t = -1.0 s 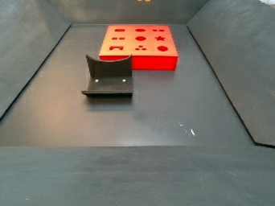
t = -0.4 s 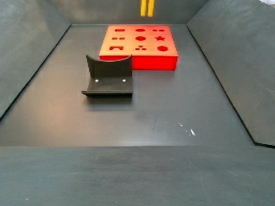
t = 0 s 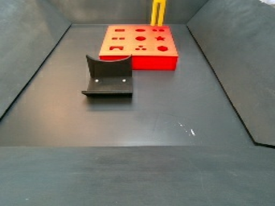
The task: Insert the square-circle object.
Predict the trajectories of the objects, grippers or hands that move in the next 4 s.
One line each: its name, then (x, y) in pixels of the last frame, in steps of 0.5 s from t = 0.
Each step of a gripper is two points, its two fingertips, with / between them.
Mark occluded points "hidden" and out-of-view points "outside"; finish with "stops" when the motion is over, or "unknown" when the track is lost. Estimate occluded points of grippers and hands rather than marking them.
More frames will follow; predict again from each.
robot gripper: outside outside outside outside outside (155, 2)/(169, 2) (154, 6)/(169, 6) (153, 10)/(168, 10) (152, 10)/(166, 10)

